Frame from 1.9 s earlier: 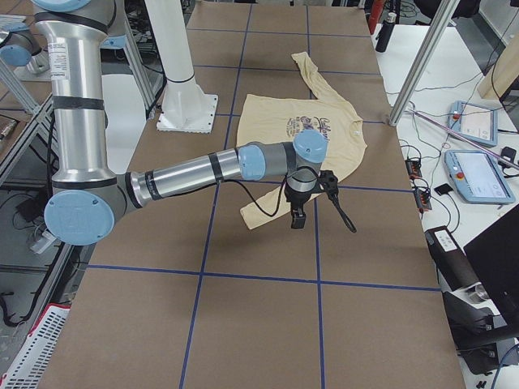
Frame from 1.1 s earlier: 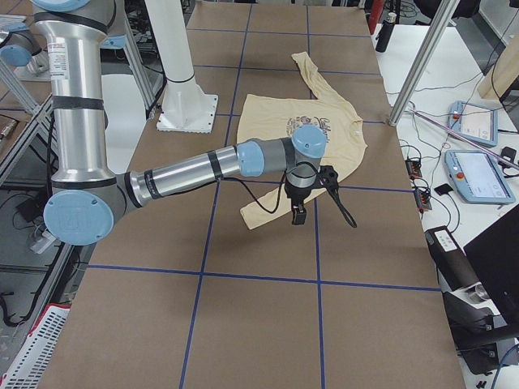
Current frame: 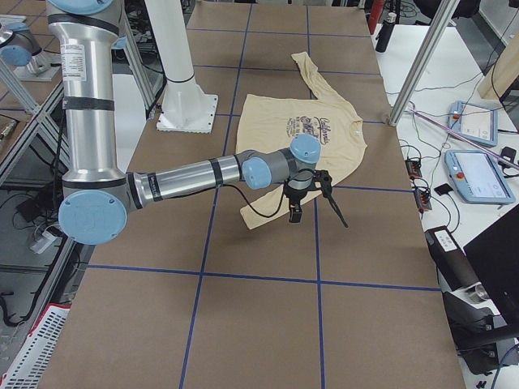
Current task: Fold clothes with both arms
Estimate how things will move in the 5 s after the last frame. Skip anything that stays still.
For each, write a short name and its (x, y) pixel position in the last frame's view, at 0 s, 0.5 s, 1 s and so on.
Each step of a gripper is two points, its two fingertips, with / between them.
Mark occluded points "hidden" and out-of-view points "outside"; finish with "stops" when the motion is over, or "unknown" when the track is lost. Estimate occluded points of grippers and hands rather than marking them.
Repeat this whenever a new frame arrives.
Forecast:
robot's right gripper: (289, 199)/(292, 221) (272, 201)/(270, 222) (263, 209)/(259, 229) (258, 212)/(253, 231) (255, 218)/(250, 233) (253, 224)/(251, 229) (253, 217)/(253, 217) (289, 174)/(289, 174) (325, 113)/(325, 113) (335, 85)/(335, 85) (331, 78)/(331, 78)

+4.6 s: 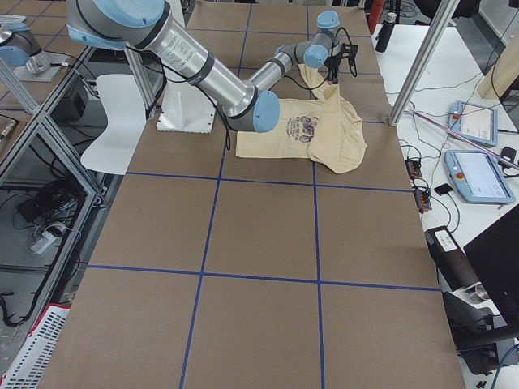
robot's left gripper: outside/(291, 3) outside/(291, 3) outside/(290, 5) (295, 17)/(289, 21) (303, 32)/(299, 37) (307, 42)/(304, 46) (307, 49)/(305, 52) (306, 51)/(304, 53) (305, 51)/(304, 53) (304, 53)/(304, 54) (301, 53)/(301, 53)
robot's right gripper: (335, 84)/(335, 84) (331, 78)/(330, 78) (333, 74)/(332, 77) (340, 59)/(333, 72) (334, 85)/(326, 99) (324, 115)/(318, 132) (321, 125)/(316, 142) (321, 124)/(316, 141) (321, 123)/(316, 140) (321, 122)/(316, 140) (318, 130)/(314, 147)

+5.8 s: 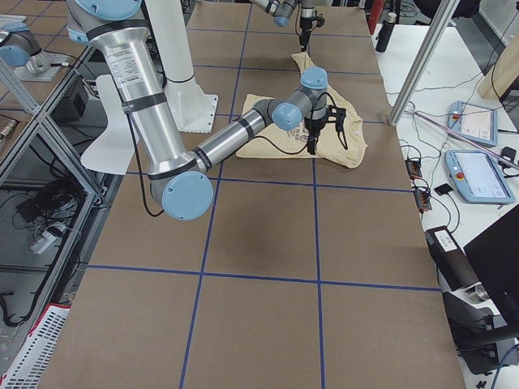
robot's left gripper: (304, 51)/(303, 52) (307, 49)/(305, 51) (308, 51)/(307, 52) (307, 51)/(306, 53) (307, 52)/(306, 53) (307, 52)/(305, 53) (306, 53)/(305, 54) (303, 54)/(303, 54) (310, 53)/(310, 53) (313, 76)/(313, 76) (326, 98)/(326, 98)
robot's right gripper: (317, 136)/(313, 154) (317, 137)/(313, 154) (317, 137)/(313, 154) (317, 136)/(313, 154) (317, 136)/(313, 154) (317, 136)/(313, 154) (317, 136)/(313, 154) (317, 136)/(313, 154) (319, 143)/(315, 161) (319, 159)/(318, 178) (317, 181)/(318, 201)

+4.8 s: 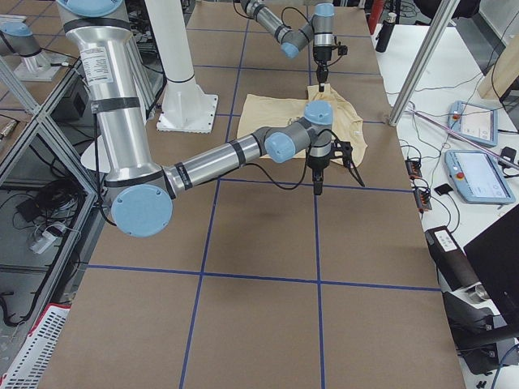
robot's left gripper: (321, 93)/(321, 93) (329, 105)/(329, 105) (330, 112)/(330, 112) (330, 118)/(330, 118) (327, 123)/(327, 123) (323, 123)/(327, 122) (311, 104)/(314, 103) (301, 78)/(302, 78) (295, 61)/(294, 60) stops
robot's right gripper: (318, 174)/(318, 194) (318, 191)/(320, 211) (319, 193)/(321, 213) (319, 196)/(321, 216) (319, 196)/(321, 217) (319, 192)/(321, 213) (307, 162)/(300, 181) (280, 143)/(268, 158) (258, 137)/(244, 150) (243, 142)/(230, 154) (243, 147)/(230, 159)

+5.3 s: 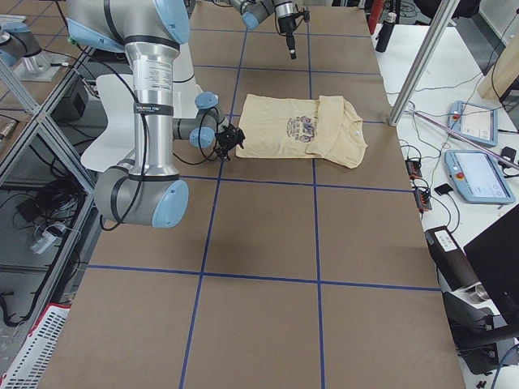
robot's left gripper: (295, 60)/(294, 60) (295, 60)/(294, 60) (294, 60)/(293, 61) (276, 65)/(277, 66) (251, 77)/(254, 79) (248, 86)/(250, 89) (247, 90)/(250, 93) (247, 93)/(250, 96) stops
robot's right gripper: (242, 149)/(230, 159) (241, 151)/(233, 158) (239, 152)/(239, 152) (241, 149)/(241, 149) stops

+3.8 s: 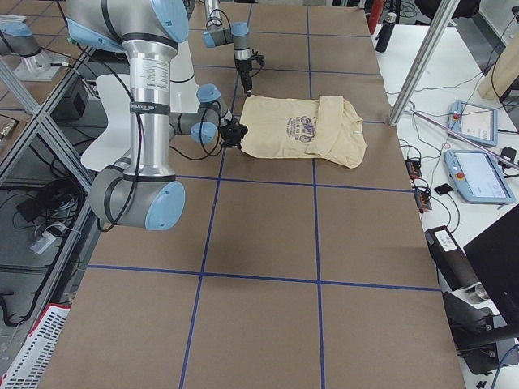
pale yellow long-sleeve shirt: (302, 129) (301, 128) (300, 127) (299, 127) (294, 126) (290, 125) (299, 126) (307, 127) (311, 129) (314, 130) (315, 130)
robot's left gripper: (247, 94)/(250, 97) (248, 95)/(249, 98) (248, 96)/(248, 96) (244, 91)/(244, 91) (236, 82)/(236, 82) (235, 76)/(235, 76) (261, 73)/(261, 73) (284, 74)/(284, 74) (300, 78)/(300, 78) (317, 84)/(317, 84) (325, 91)/(325, 91)
robot's right gripper: (240, 148)/(240, 148) (240, 148)/(240, 148) (240, 147)/(240, 147) (237, 145)/(237, 145) (228, 139)/(228, 139) (233, 136)/(232, 136) (259, 129)/(259, 129) (285, 132)/(285, 132) (318, 134)/(318, 135) (336, 145)/(336, 145) (341, 156)/(341, 156)

